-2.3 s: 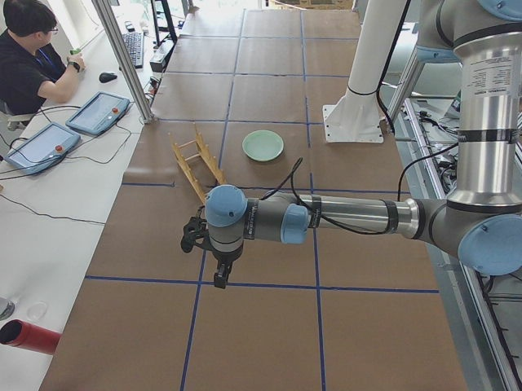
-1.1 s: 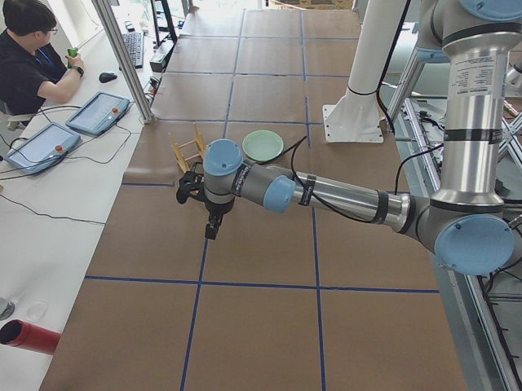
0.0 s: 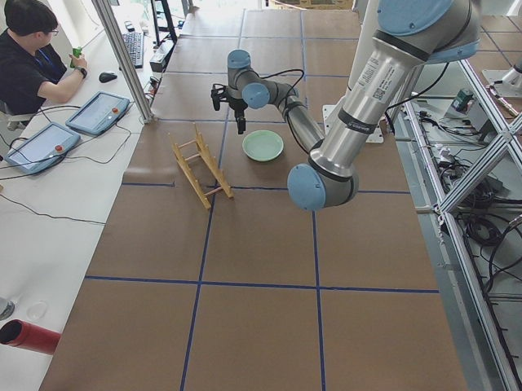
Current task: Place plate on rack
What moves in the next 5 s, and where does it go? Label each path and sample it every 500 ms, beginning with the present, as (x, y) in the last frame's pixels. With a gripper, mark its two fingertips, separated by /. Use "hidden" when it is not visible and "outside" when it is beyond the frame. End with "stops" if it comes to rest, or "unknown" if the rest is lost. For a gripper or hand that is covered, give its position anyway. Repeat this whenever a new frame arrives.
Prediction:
light green plate: (263, 146) (263, 146) (263, 146) (263, 146) (263, 146) (263, 147) (263, 147) (256, 128) (242, 100) (216, 77) (186, 90)
black robot gripper: (240, 134)/(243, 132) (247, 127)/(250, 125) (252, 130)/(254, 128) (256, 135)/(258, 132) (256, 136)/(259, 133) (257, 136)/(259, 134) (257, 137)/(259, 134) (251, 114)/(253, 112) (238, 82)/(239, 80) (213, 57)/(215, 55) (187, 74)/(188, 72)

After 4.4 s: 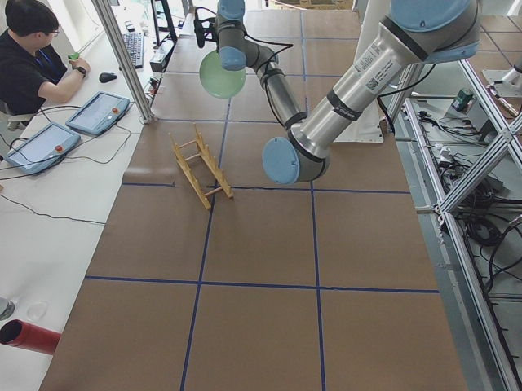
light green plate: (223, 74) (193, 87) (173, 98) (174, 109) (174, 119) (176, 128) (182, 134) (186, 138) (184, 137) stops
black robot gripper: (219, 53)/(221, 51) (193, 70)/(195, 68) (176, 85)/(177, 83) (177, 95)/(178, 94) (178, 106)/(179, 105) (181, 116)/(181, 114) (186, 122)/(187, 120) (191, 126)/(192, 124) (191, 125)/(192, 122) (193, 151)/(195, 149) (197, 204)/(199, 201)

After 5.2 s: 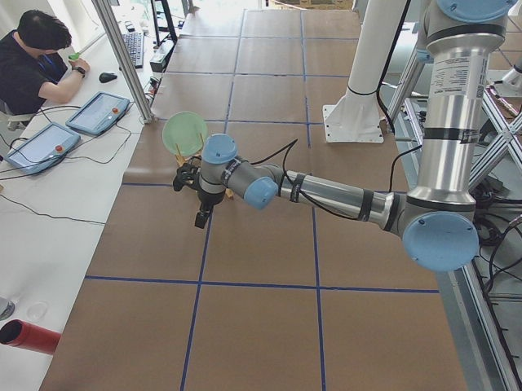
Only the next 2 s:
black robot gripper: (198, 228)/(201, 225) (203, 247)/(204, 243) (207, 265)/(208, 261) (210, 281)/(210, 277) (205, 283)/(206, 279)

